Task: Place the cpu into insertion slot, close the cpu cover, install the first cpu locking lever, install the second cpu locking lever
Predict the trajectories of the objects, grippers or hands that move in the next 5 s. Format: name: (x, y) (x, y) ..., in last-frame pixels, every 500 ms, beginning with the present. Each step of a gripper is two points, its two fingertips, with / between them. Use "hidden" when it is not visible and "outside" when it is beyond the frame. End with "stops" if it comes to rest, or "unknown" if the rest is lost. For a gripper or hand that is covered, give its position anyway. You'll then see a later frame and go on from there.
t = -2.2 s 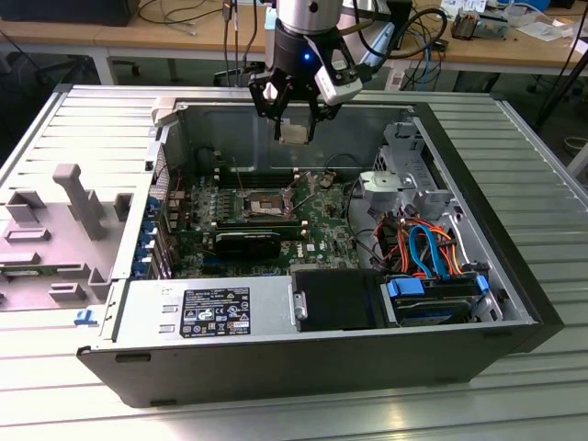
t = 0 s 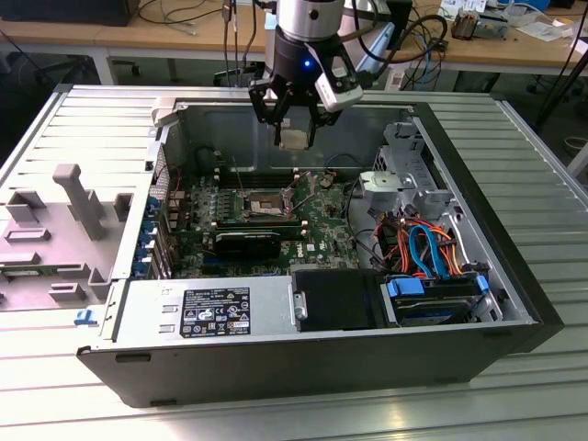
gripper: (308, 143)/(279, 143) (308, 145)/(279, 144) (308, 146)/(279, 145) (308, 147)/(279, 146) (307, 147)/(278, 147) (306, 149)/(278, 148) (306, 151)/(278, 150) stops

